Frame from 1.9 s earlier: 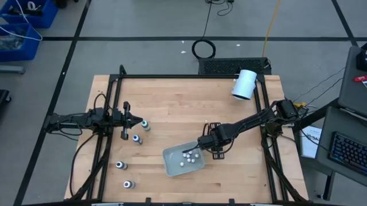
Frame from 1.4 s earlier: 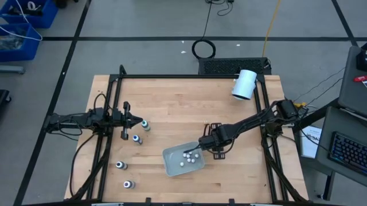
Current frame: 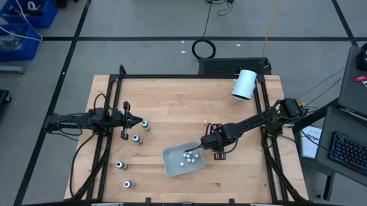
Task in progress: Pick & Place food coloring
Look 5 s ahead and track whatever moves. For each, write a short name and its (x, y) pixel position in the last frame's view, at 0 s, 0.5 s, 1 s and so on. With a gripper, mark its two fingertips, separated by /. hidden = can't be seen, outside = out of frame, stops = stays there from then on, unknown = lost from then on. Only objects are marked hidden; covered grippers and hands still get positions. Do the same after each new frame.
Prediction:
robot's right gripper: (214, 146)/(214, 141) (214, 144)/(214, 143) (202, 146)/(202, 144) (192, 147)/(192, 146) (192, 148)/(191, 147) (193, 150)/(192, 149) (192, 150)/(191, 149) (192, 152)/(192, 150) (193, 154)/(191, 148) (191, 154)/(189, 147) (201, 141)/(200, 134)

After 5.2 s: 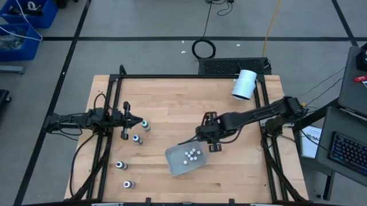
robot's right gripper: (207, 136)/(206, 129) (214, 131)/(214, 125) (214, 132)/(214, 126) (213, 130)/(213, 124) (213, 130)/(214, 124) (213, 131)/(213, 125) (213, 131)/(214, 125) (214, 129)/(214, 127) (209, 130)/(208, 129) (196, 140)/(196, 138) (190, 147)/(189, 145)

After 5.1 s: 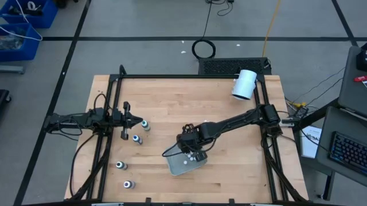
robot's right gripper: (190, 146)/(189, 145) (189, 149)/(188, 148) (189, 149)/(188, 147) (188, 151)/(186, 145) (196, 138)/(194, 132) (206, 126)/(205, 119) (205, 123)/(204, 117) (203, 124)/(203, 118) (204, 124)/(204, 118) (204, 123)/(203, 118) (204, 120)/(204, 119)

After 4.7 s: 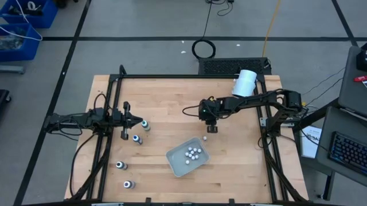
robot's right gripper: (204, 121)/(204, 117) (204, 121)/(204, 120) (198, 130)/(198, 128) (194, 144)/(194, 142) (195, 146)/(194, 145) (194, 146)/(194, 144) (194, 146)/(193, 144) (194, 147)/(193, 143) (202, 135)/(201, 130) (205, 140)/(204, 136) (204, 139)/(203, 134)

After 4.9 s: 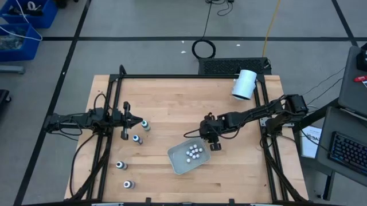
robot's right gripper: (204, 139)/(203, 134) (204, 140)/(203, 135) (203, 138)/(203, 137) (202, 135)/(202, 134) (200, 153)/(199, 151) (201, 155)/(201, 154) (201, 157)/(200, 155) (201, 155)/(200, 153) stops

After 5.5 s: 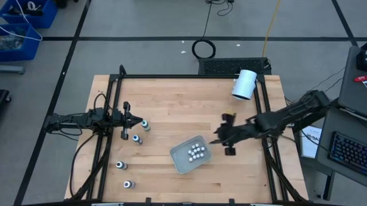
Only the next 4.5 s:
robot's left gripper: (144, 119)/(144, 120) (144, 119)/(144, 120) (144, 119)/(144, 120) (144, 119)/(144, 120) (144, 119)/(144, 120) (143, 111)/(143, 112) (152, 111)/(152, 112) (150, 107)/(151, 108) (144, 116)/(145, 117) (142, 120)/(147, 125)
robot's right gripper: (213, 139)/(213, 133) (222, 125)/(223, 119) (224, 116)/(225, 110) (228, 106)/(230, 101) (231, 104)/(234, 99) stops

